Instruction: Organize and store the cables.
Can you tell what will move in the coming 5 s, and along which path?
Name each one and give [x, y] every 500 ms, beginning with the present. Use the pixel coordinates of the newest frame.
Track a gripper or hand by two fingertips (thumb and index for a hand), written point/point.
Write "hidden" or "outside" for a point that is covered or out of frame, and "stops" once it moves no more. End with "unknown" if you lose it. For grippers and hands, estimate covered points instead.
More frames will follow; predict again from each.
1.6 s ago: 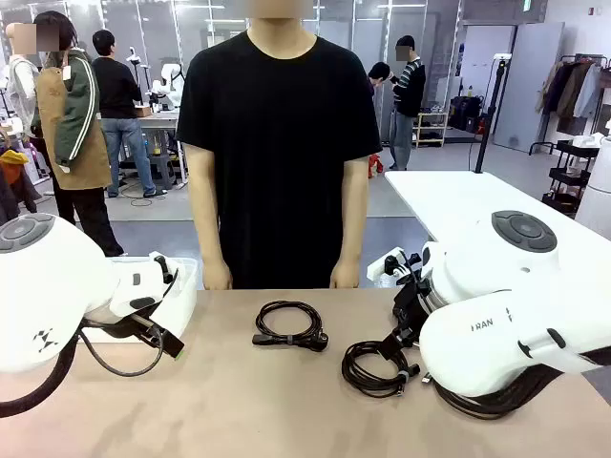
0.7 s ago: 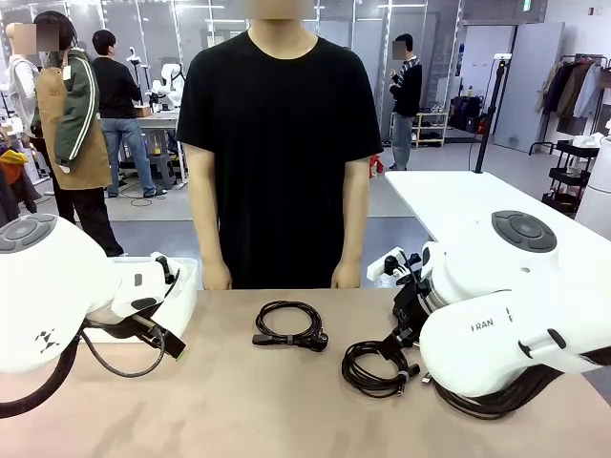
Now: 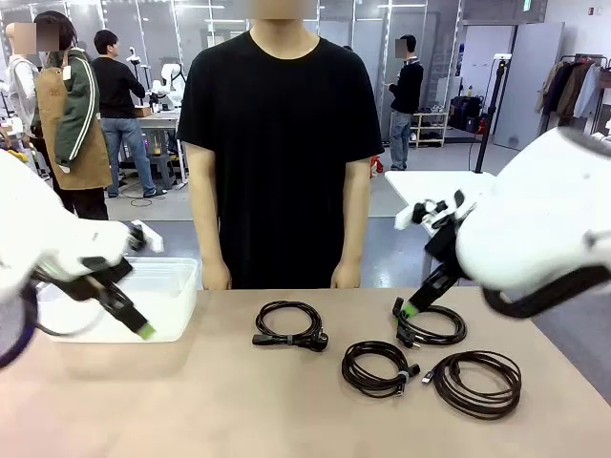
coiled black power cord: [430, 324] [430, 324] [430, 324] [430, 324] [430, 324] [427, 322] [407, 296] [367, 229] [385, 212] [403, 195] [414, 188]
hand on the left: [230, 290]/[223, 301] [232, 290]/[226, 300] [234, 289]/[228, 300] [239, 289]/[233, 299] [247, 287]/[241, 297] [253, 285]/[247, 293] [268, 281]/[261, 289] [332, 259]/[326, 268] [378, 228]/[379, 236] [424, 197]/[431, 204] [454, 195]/[462, 200]
hand on the right: [333, 288]/[340, 300] [336, 288]/[342, 299] [338, 287]/[345, 298] [346, 286]/[353, 295] [369, 294]/[381, 300] [392, 309]/[413, 316] [376, 285]/[394, 292] [369, 199]/[374, 210] [395, 189]/[400, 198] [420, 179]/[427, 187] [435, 176]/[443, 182]
robot's left gripper: [149, 337]/[127, 312] [34, 308]/[32, 280] outside outside outside outside [3, 321]/outside [69, 283]/[65, 258] [174, 285]/[164, 256] [270, 310]/[262, 277] [286, 326]/[287, 293]
robot's right gripper: [434, 286]/[408, 310] [512, 267]/[498, 293] outside/[609, 308] outside stops

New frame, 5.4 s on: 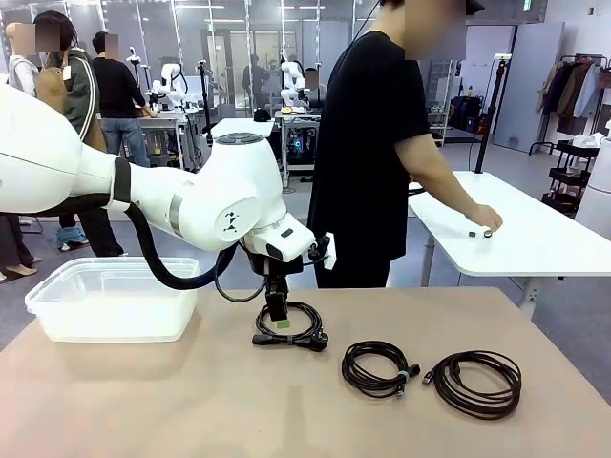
coiled black power cord: [290, 325] [290, 325] [290, 325] [290, 325] [290, 325] [287, 317] [268, 275] [224, 251] [148, 247] [132, 276] [135, 303]
coiled black power cord: [406, 186] [411, 193] [400, 193] [389, 194] [375, 201] [362, 212] [368, 212] [384, 208] [399, 201] [394, 194] [391, 190]
small grey cable tie: [488, 234] [483, 227] [443, 209] [404, 191] [371, 188] [353, 193] [373, 197] [392, 197] [408, 185] [413, 178] [410, 182]
hand on the left: [489, 229]/[495, 231] [480, 225]/[487, 225] [442, 206]/[445, 209] [403, 186]/[403, 193] [370, 183]/[368, 191] [350, 190]/[349, 197] [369, 193]/[368, 200] [389, 191]/[388, 199] [407, 180]/[405, 189] [414, 173]/[414, 184] [408, 177]/[408, 188]
hand on the right: outside [433, 179]/[440, 185] [415, 175]/[421, 181] [396, 170]/[402, 177] [371, 174]/[378, 183] [351, 182]/[359, 193] [371, 185]/[381, 196] [392, 182]/[401, 195] [406, 173]/[415, 185] [408, 166]/[416, 178] [407, 170]/[413, 182]
robot's left gripper: [284, 324]/[284, 291] [287, 344]/[285, 316] [289, 342]/[286, 317] [292, 347]/[289, 324] [290, 345]/[290, 342] [289, 343]/[289, 339] [268, 293]/[269, 288] [216, 257]/[218, 252] [121, 259]/[124, 253] [117, 281]/[121, 276] [122, 287]/[134, 270]

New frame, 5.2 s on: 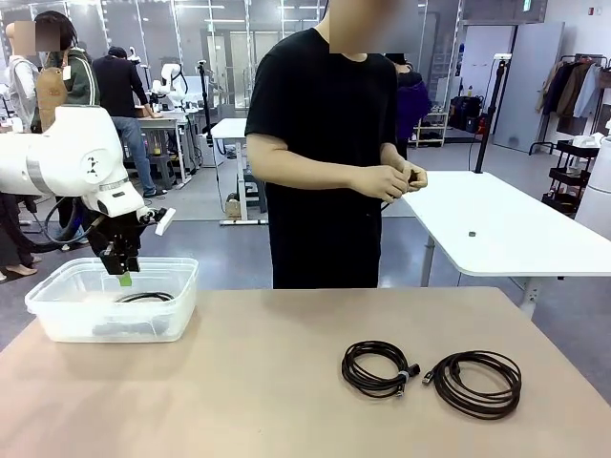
coiled black power cord: [390, 189] [390, 189] [387, 193] [385, 197] [385, 198] [387, 196] [396, 185] [405, 175] [403, 176] [358, 224] [313, 272]
small grey cable tie: [409, 184] [406, 189] [403, 196] [401, 201] [403, 200] [405, 196] [404, 180] [404, 163] [404, 150] hidden hidden
hand on the left: [406, 178]/[406, 190] [405, 185]/[404, 196] [402, 191]/[402, 204] [400, 196]/[401, 209] [402, 192]/[404, 206] [404, 186]/[406, 200] [404, 172]/[406, 185] [404, 158]/[405, 170] [396, 157]/[396, 168] [360, 207]/[358, 218] [323, 256]/[319, 269]
hand on the right: [407, 172]/[411, 184] [405, 176]/[409, 187] [404, 183]/[407, 193] [403, 190]/[405, 199] [405, 190]/[408, 200] [406, 186]/[410, 197] [404, 167]/[409, 178] [402, 147]/[408, 158] [399, 141]/[405, 151] [393, 186]/[398, 197] [387, 231]/[391, 243]
robot's left gripper: [120, 285]/[136, 262] [119, 284]/[133, 262] [119, 284]/[134, 262] [119, 284]/[134, 262] [120, 282]/[134, 259] [77, 262]/[86, 237] [28, 316]/[37, 285] [45, 344]/[53, 307] [55, 352]/[64, 315] stops

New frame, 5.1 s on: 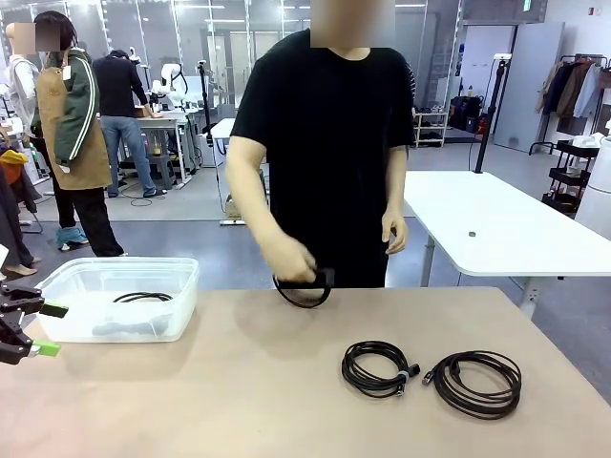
coiled black power cord: [304, 281] [280, 335] stops
thin coiled black cable: [475, 384] [475, 384] [475, 384] [475, 384] [475, 384] [475, 384] [470, 354] [457, 310] [432, 286] [400, 256] [334, 198]
hand on the left: [316, 266]/[311, 279] [295, 342]/[290, 363] [328, 260]/[323, 267] [243, 288]/[237, 300] [295, 284]/[289, 291] [301, 259]/[295, 266] [298, 249]/[292, 257] [291, 250]/[285, 259] outside outside [308, 213]/[322, 231]
hand on the right: [386, 239]/[390, 252] [377, 239]/[381, 249] [392, 254]/[395, 260] [389, 257]/[394, 262] [407, 275]/[409, 281] [426, 320]/[447, 337] [431, 323]/[452, 338] [421, 299]/[433, 305] [398, 279]/[414, 282] [381, 247]/[394, 249] [335, 188]/[344, 196]
robot's left gripper: [53, 352]/[62, 314] [53, 351]/[62, 314] [60, 351]/[70, 312] [141, 342]/[150, 301] [230, 338]/[233, 297] [260, 345]/[263, 307] [288, 359]/[289, 323] [291, 368]/[292, 335] [283, 369]/[283, 340] [281, 369]/[282, 350] [278, 359]/[278, 353]

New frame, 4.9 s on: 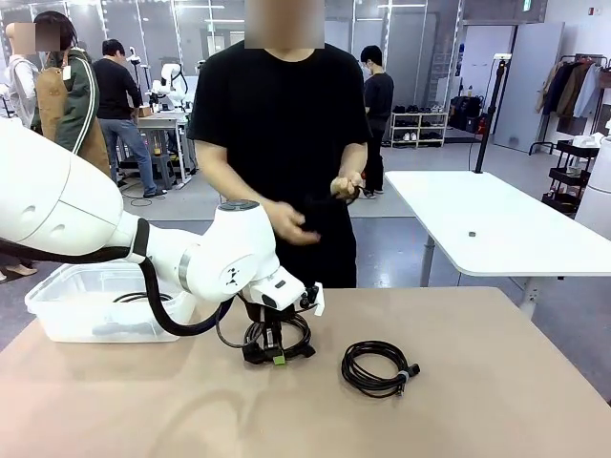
coiled black power cord: [279, 338] [281, 328] [230, 268] [149, 244] [115, 261] [127, 289] [132, 306] stops
thin coiled black cable: [333, 198] [337, 195] [368, 185] [376, 180] [383, 178] [382, 174] [381, 172] [382, 174] stops
small grey cable tie: [279, 356] [279, 342] [219, 278] [129, 255] [94, 268] [111, 294] [115, 312] [117, 315] [119, 318] stops
hand on the left: [304, 219]/[319, 238] [325, 189]/[332, 203] [360, 180]/[366, 192] [387, 178]/[392, 185] [392, 175]/[394, 184] [395, 170]/[398, 179] [392, 173]/[396, 181] stops
hand on the right: [334, 188]/[343, 195] [341, 190]/[351, 199] [370, 177]/[382, 184] [385, 171]/[395, 178] [392, 170]/[401, 179] [393, 164]/[402, 175] [389, 163]/[398, 173] [391, 164]/[400, 174] [393, 165]/[401, 174] [392, 167]/[401, 176] [390, 169]/[399, 179]
robot's left gripper: [279, 361]/[280, 354] [280, 345]/[280, 341] [225, 288]/[227, 281] [134, 261]/[138, 255] [91, 275]/[96, 269] [110, 300]/[117, 291] [106, 297]/[122, 275] [105, 292]/[124, 266] stops

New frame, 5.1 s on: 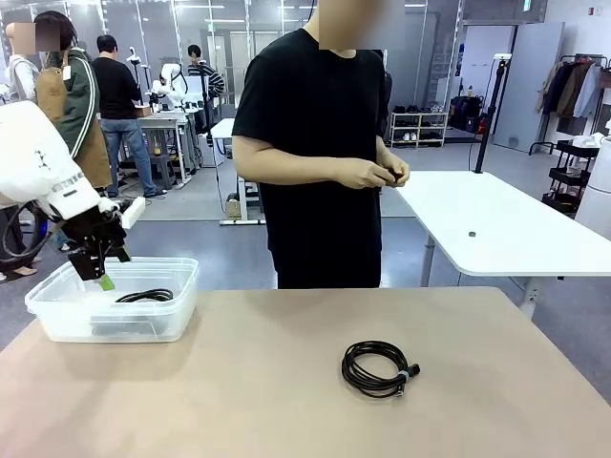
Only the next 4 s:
hand on the left: [390, 175]/[395, 181] [388, 175]/[393, 183] [386, 175]/[390, 184] [384, 176]/[388, 185] [393, 167]/[396, 175] [399, 167]/[402, 174] [411, 169]/[416, 175] [427, 171]/[433, 179] outside
hand on the right: [390, 170]/[398, 179] [387, 170]/[396, 181] [385, 171]/[394, 182] [383, 172]/[391, 183] [393, 160]/[399, 170] [399, 161]/[403, 171] [408, 163]/[414, 172] [419, 164]/[427, 172] outside
robot's left gripper: [107, 286]/[125, 259] [61, 288]/[78, 258] outside/[11, 312] outside/[15, 328] stops
robot's right gripper: outside outside outside outside outside outside [512, 251]/[515, 286] [432, 292]/[446, 326] [393, 341]/[414, 377]

